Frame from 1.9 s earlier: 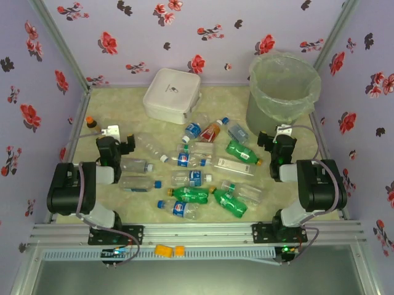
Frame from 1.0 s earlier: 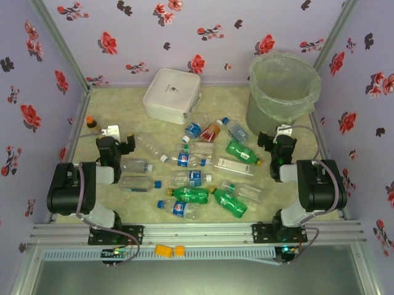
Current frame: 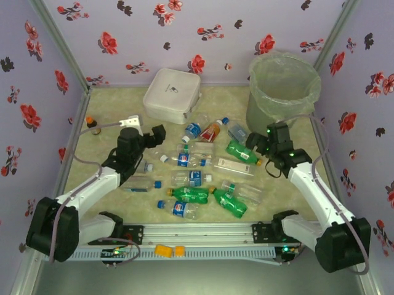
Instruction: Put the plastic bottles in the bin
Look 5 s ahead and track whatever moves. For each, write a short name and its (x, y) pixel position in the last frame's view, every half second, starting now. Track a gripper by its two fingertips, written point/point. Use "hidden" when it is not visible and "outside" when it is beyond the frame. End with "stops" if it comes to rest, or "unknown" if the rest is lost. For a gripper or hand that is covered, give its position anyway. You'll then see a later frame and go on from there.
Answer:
green bottle with yellow cap: (243, 152) (243, 152) (243, 152) (243, 153) (240, 147) (239, 114) (260, 76) (283, 67) (278, 87) hidden hidden
robot's left gripper: (140, 130)/(160, 126) (152, 132)/(170, 127) (152, 132)/(170, 127) (152, 132)/(170, 127) (148, 131)/(166, 126) (147, 131)/(165, 124) (148, 135)/(165, 128) (154, 134)/(171, 128) (156, 132)/(172, 126) (155, 131)/(172, 124) (127, 135)/(142, 120)
robot's right gripper: (253, 140)/(273, 149) (230, 152)/(250, 151) (230, 151)/(247, 145) (230, 153)/(246, 146) (231, 150)/(242, 145) (230, 126)/(239, 123) (259, 64)/(270, 65) (285, 58)/(295, 62) (280, 70)/(297, 77) (278, 63)/(299, 73) (254, 93)/(276, 100)

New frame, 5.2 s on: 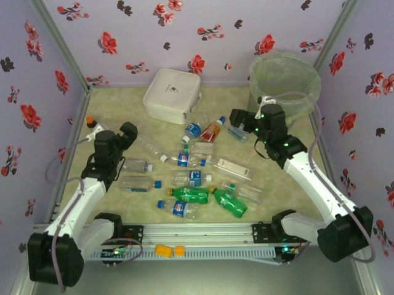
clear bottle with blue cap: (139, 184) (139, 184) (139, 184) (142, 185) (141, 182) (137, 174) (154, 143) (188, 122) (204, 126) (207, 131) (226, 115)
robot's left gripper: (118, 141)/(130, 126) (110, 174)/(123, 156) (117, 202)/(124, 179) (133, 199)/(138, 177) (133, 198)/(136, 183) (129, 175)/(131, 166) (141, 134)/(145, 127) (189, 106)/(196, 103) (206, 117)/(212, 115) (205, 122)/(210, 120) (190, 119)/(202, 112)
robot's right gripper: (235, 112)/(257, 116) (198, 138)/(219, 136) (202, 140)/(224, 137) (203, 142)/(225, 138) (203, 143)/(225, 138) (199, 142)/(221, 135) (212, 138)/(234, 131) (219, 142)/(240, 134) (204, 142)/(221, 134) (200, 139)/(211, 134) (208, 132)/(217, 129)

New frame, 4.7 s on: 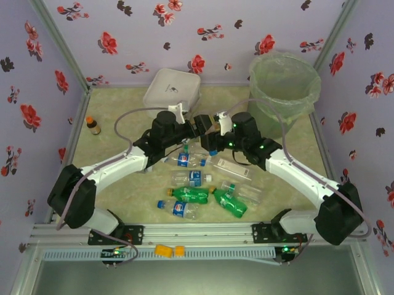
clear bottle with blue cap: (208, 132) (238, 103) (268, 74) (282, 73) hidden hidden hidden hidden hidden hidden hidden
robot's left gripper: (202, 124)/(213, 119) (174, 121)/(187, 114) (163, 133)/(179, 127) (157, 136)/(174, 131) (154, 138)/(171, 132) (155, 138)/(171, 131) (149, 138)/(163, 128) (140, 141)/(153, 129) stops
robot's right gripper: (201, 138)/(209, 134) (217, 127)/(226, 125) (254, 76)/(266, 78) (277, 75)/(287, 80) (272, 72)/(290, 82) (256, 80)/(278, 86) (215, 125)/(235, 122) (220, 129)/(239, 121) (226, 132)/(243, 123) (226, 136)/(241, 128) (226, 137)/(242, 130)

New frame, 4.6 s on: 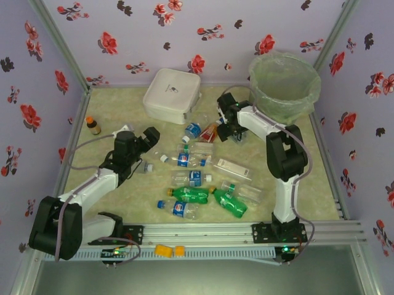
clear bottle with blue cap: (234, 131) (234, 128) (234, 125) (237, 119) (255, 100) (273, 81) hidden hidden hidden hidden hidden
robot's left gripper: (142, 143)/(155, 131) (142, 143)/(155, 131) (141, 143)/(155, 131) (141, 143)/(155, 131) (140, 142)/(154, 130) (136, 141)/(150, 129) (134, 143)/(148, 131) (133, 144)/(146, 132) (126, 153)/(141, 139) (114, 173)/(125, 154) (119, 174)/(126, 154)
robot's right gripper: (225, 137)/(240, 130) (226, 137)/(243, 130) (225, 141)/(236, 139) (226, 123)/(238, 122) (241, 77)/(255, 76) (276, 73)/(289, 76) (269, 83)/(285, 89) (269, 72)/(291, 80) (227, 97)/(250, 96) (221, 124)/(243, 122) (228, 127)/(250, 130)

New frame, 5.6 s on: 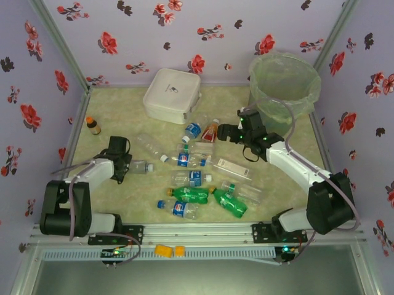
clear bottle with white cap: (132, 166) (142, 151) (152, 137) (168, 132) (174, 129) (208, 109) (265, 63) (280, 66) hidden hidden hidden
robot's left gripper: (120, 173)/(124, 160) (120, 149)/(123, 139) (146, 130)/(153, 123) (160, 128)/(168, 123) (152, 132)/(166, 121) (145, 136)/(162, 125) (161, 139)/(178, 131) (160, 140)/(178, 133) (147, 144)/(165, 137) (148, 146)/(166, 138) (161, 144)/(177, 137)
robot's right gripper: (222, 130)/(242, 133) (202, 132)/(220, 130) (177, 144)/(191, 138) (170, 147)/(180, 143) (173, 145)/(181, 142) (206, 126)/(216, 123) (265, 77)/(278, 79) (276, 83)/(288, 86) (271, 81)/(292, 89) (266, 75)/(290, 82) (235, 123)/(258, 123)

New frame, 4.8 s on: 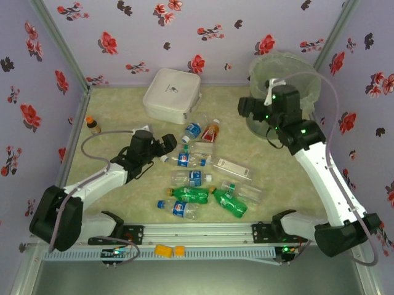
clear bottle with white label: (231, 168) (231, 168) (232, 168) (233, 165) (233, 163) (232, 163) (242, 129) (263, 87) (277, 71) hidden hidden
robot's left gripper: (156, 147)/(173, 139) (165, 143)/(181, 135) (165, 145)/(181, 137) (165, 145)/(181, 137) (165, 145)/(181, 137) (165, 144)/(181, 136) (147, 135)/(165, 127) (120, 144)/(137, 132) (124, 150)/(139, 138) (127, 152)/(141, 139) (132, 153)/(146, 140)
robot's right gripper: (244, 101)/(269, 104) (224, 152)/(245, 148) (218, 170)/(238, 161) (223, 167)/(241, 156) (221, 165)/(236, 155) (224, 164)/(233, 156) (226, 142)/(236, 135) (254, 75)/(269, 74) (279, 54)/(292, 57) (271, 68)/(289, 75) (270, 63)/(293, 72)

